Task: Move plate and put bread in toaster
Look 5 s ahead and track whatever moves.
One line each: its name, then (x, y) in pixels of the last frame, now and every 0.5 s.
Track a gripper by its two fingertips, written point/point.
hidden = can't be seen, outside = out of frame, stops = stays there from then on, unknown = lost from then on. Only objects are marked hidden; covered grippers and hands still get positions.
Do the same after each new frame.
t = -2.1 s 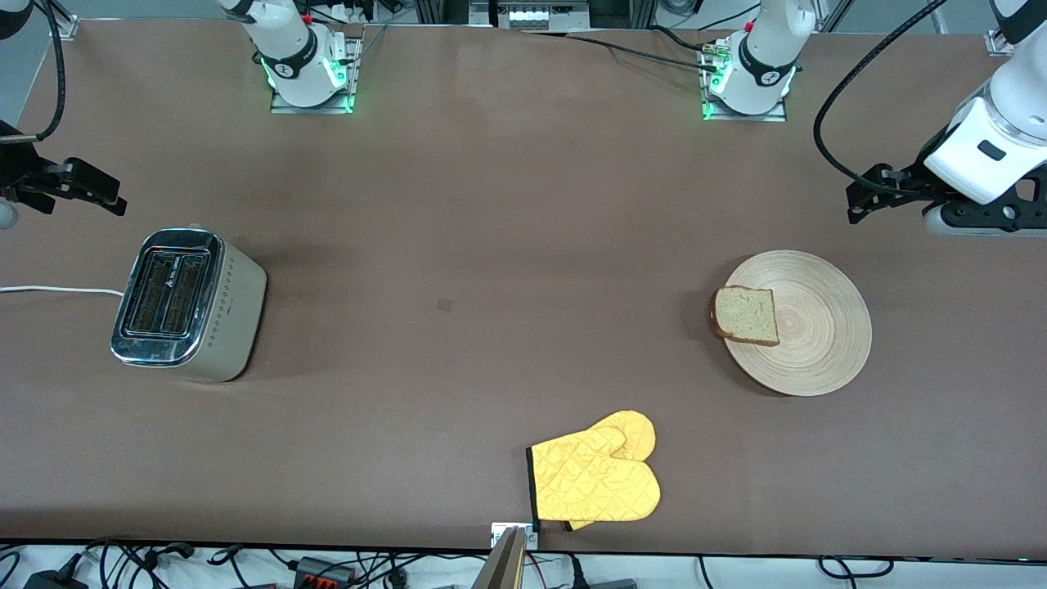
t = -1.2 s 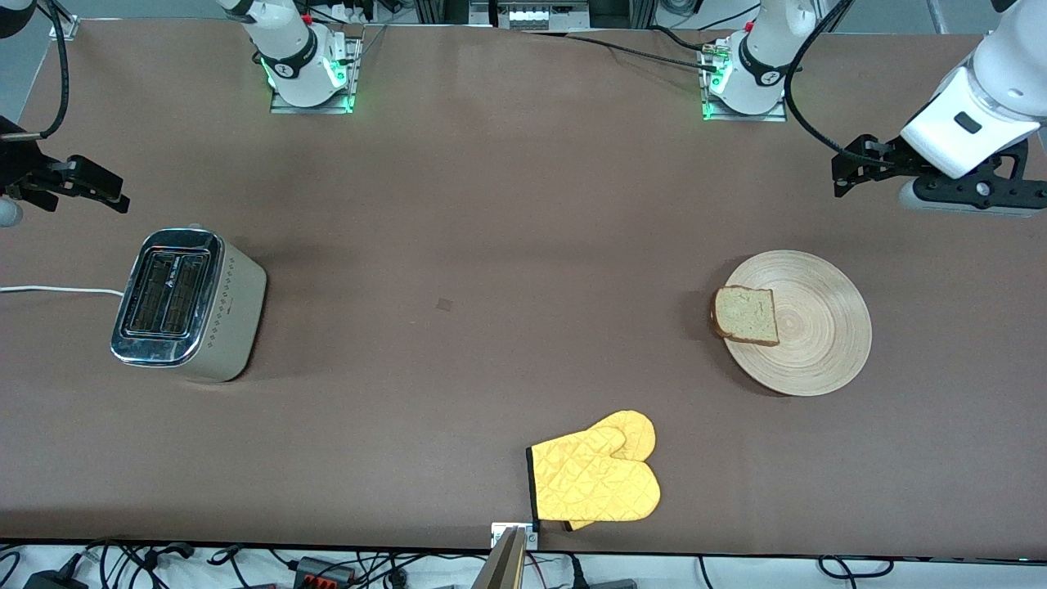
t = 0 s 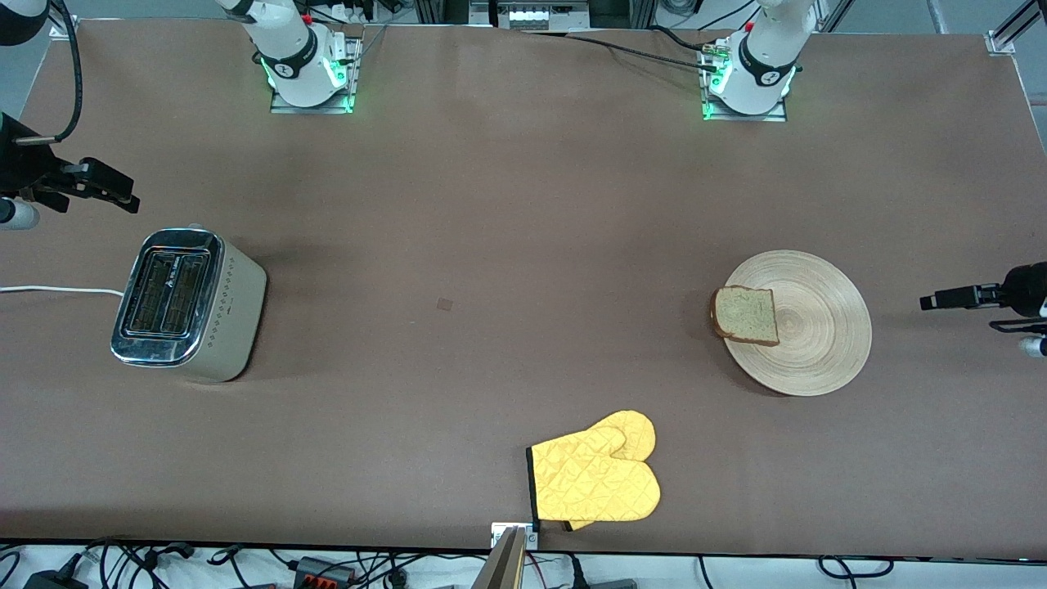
round wooden plate: (797, 322) (797, 322) (797, 322) (797, 322) (785, 318) (738, 307) (644, 318) (575, 310) (554, 302) stops
slice of bread: (746, 314) (746, 314) (746, 314) (745, 315) (731, 310) (686, 290) (595, 301) (527, 295) (508, 287) stops
robot's left gripper: (922, 304)/(963, 303) (905, 324)/(923, 328) (871, 326)/(880, 333) (846, 316)/(848, 320) (845, 312)/(845, 313) (800, 303)/(799, 304) (697, 321)/(697, 323) (628, 312)/(629, 314) (604, 303)/(606, 305) (612, 302)/(622, 316) (690, 291)/(706, 319)
robot's right gripper: (67, 205)/(133, 206) (67, 208)/(132, 209) (119, 223)/(180, 221) (198, 244)/(256, 234) (220, 246)/(278, 234) (225, 247)/(282, 235) (226, 247)/(283, 235) (225, 249)/(281, 238) (248, 260)/(302, 249) (304, 269)/(350, 259) (367, 272)/(409, 266)

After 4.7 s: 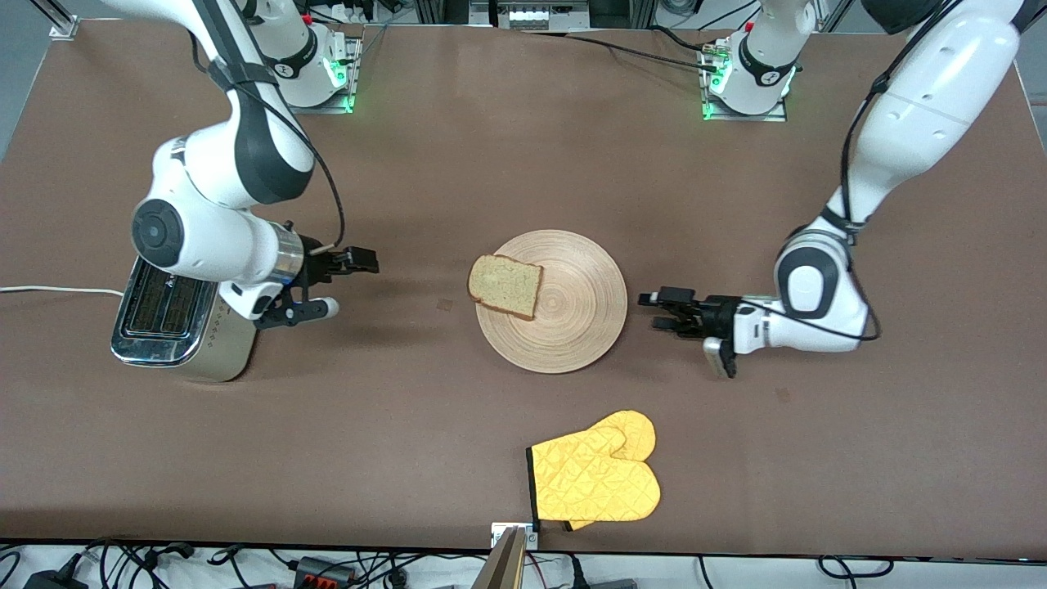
slice of bread: (505, 286) (505, 286) (505, 286) (507, 287) (508, 288) (454, 292) (375, 297) (238, 285) (167, 286) stops
robot's left gripper: (639, 300)/(651, 321) (723, 289)/(748, 319) (793, 269)/(842, 298) (871, 229)/(941, 243) (903, 210)/(974, 215) (910, 200)/(982, 205) (900, 210)/(970, 215) stops
robot's right gripper: (329, 274)/(373, 265) (395, 270)/(435, 266) (446, 273)/(483, 272) (457, 271)/(491, 270) (473, 272)/(481, 272) (471, 279)/(474, 279) (348, 278)/(353, 278) (202, 261)/(208, 261) (121, 264)/(128, 265) (118, 264)/(125, 264) (145, 268)/(151, 268)

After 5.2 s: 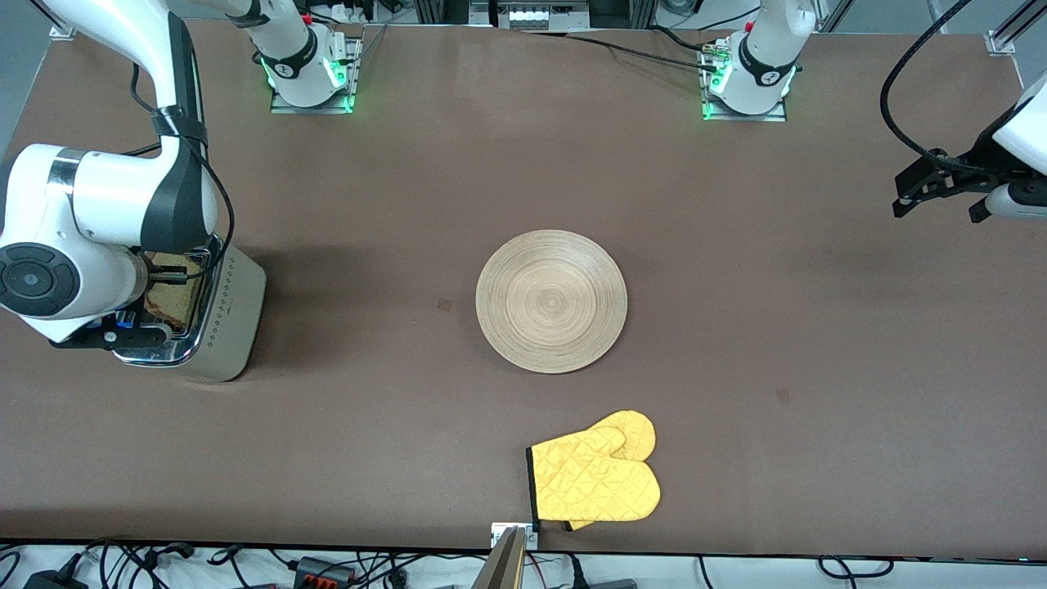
robot's right gripper: (146, 269)/(153, 269) (163, 272)/(169, 272) (156, 279)/(180, 280) (101, 274)/(166, 273) (82, 272)/(150, 275) (83, 279)/(146, 283) (63, 269)/(126, 274) (78, 245)/(139, 249) (80, 209)/(141, 212) stops

